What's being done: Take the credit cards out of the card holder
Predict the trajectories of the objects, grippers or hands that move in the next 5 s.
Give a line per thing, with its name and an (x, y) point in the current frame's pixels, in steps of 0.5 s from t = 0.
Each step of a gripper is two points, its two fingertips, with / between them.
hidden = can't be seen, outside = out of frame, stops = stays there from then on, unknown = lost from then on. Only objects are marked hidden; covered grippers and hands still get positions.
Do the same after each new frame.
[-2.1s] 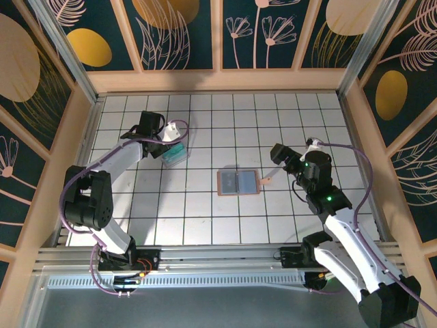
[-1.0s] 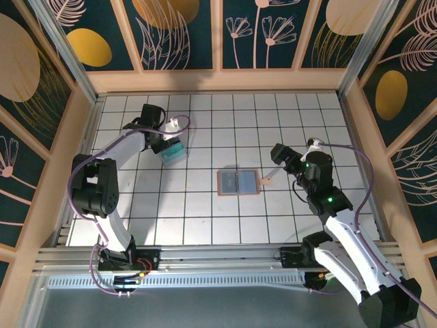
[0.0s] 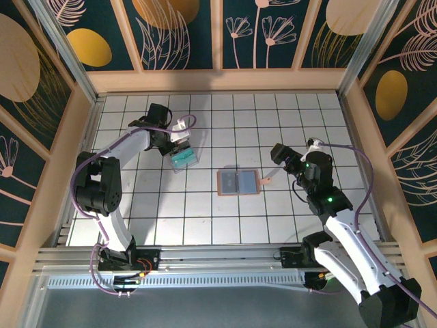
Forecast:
robot's left gripper: (173, 144)/(174, 146) (171, 142)/(174, 146) (167, 135)/(172, 142) (162, 113)/(182, 125) (155, 127)/(179, 132) (153, 141)/(177, 141) (150, 141)/(173, 138) (148, 141)/(171, 137) (149, 140)/(172, 137) (150, 139)/(173, 135) (152, 138)/(175, 135)
robot's right gripper: (277, 146)/(296, 156) (276, 146)/(295, 156) (277, 147)/(295, 155) (256, 164)/(272, 167) (229, 180)/(245, 179) (221, 186)/(235, 183) (224, 186)/(236, 184) (225, 184)/(235, 182) (219, 186)/(232, 184) (221, 185)/(230, 184) (223, 184)/(229, 183)

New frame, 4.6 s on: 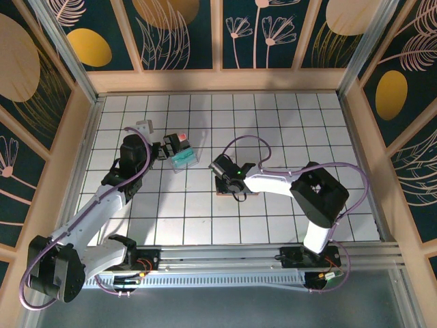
robot's left gripper: (150, 138)/(173, 135) (152, 138)/(175, 135) (150, 137)/(173, 135) (152, 140)/(176, 139) (179, 154)/(204, 159) (190, 173)/(211, 179) (194, 174)/(215, 180) (194, 178)/(215, 184) stops
robot's right gripper: (222, 185)/(229, 184) (223, 183)/(229, 182) (229, 182)/(237, 181) (240, 184)/(249, 184) (254, 183)/(261, 184) (245, 174)/(251, 176) (234, 177)/(238, 178) (233, 181)/(237, 182) stops

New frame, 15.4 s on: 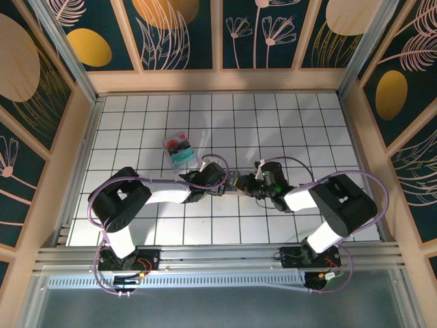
black credit card: (231, 181) (232, 180) (235, 180) (241, 177) (246, 174) (248, 169) (244, 161) (239, 152) (229, 148) hidden hidden
robot's left gripper: (199, 177)/(220, 183) (199, 177)/(220, 182) (198, 177)/(220, 182) (198, 177)/(220, 182) (196, 177)/(218, 182) (204, 164)/(227, 167) (222, 153)/(234, 154) (233, 152)/(238, 153) (234, 153)/(234, 153) (201, 137)/(202, 137) (180, 141)/(180, 141)
robot's right gripper: (235, 183)/(236, 184) (237, 183)/(237, 183) (240, 183)/(240, 183) (240, 183)/(240, 183) (250, 180)/(250, 180) (255, 171)/(255, 171) (249, 162)/(249, 162) (246, 159)/(246, 159) (245, 161)/(245, 161) (254, 159)/(260, 161) (258, 162)/(268, 166)

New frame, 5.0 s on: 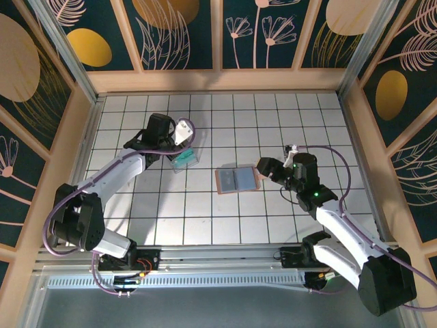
robot's left gripper: (180, 141)/(180, 141) (179, 143)/(180, 143) (178, 147)/(178, 147) (179, 144)/(181, 147) (174, 128)/(183, 139) (167, 128)/(191, 135) (155, 155)/(178, 150) (155, 157)/(177, 149) (152, 156)/(174, 148) (149, 156)/(171, 148) (147, 153)/(170, 146)
robot's right gripper: (258, 162)/(268, 166) (260, 162)/(271, 167) (260, 160)/(271, 166) (260, 160)/(271, 166) (253, 166)/(264, 170) (229, 179)/(240, 179) (225, 184)/(237, 181) (221, 186)/(235, 182) (222, 185)/(231, 183) (226, 181)/(233, 180) (231, 177)/(240, 176)

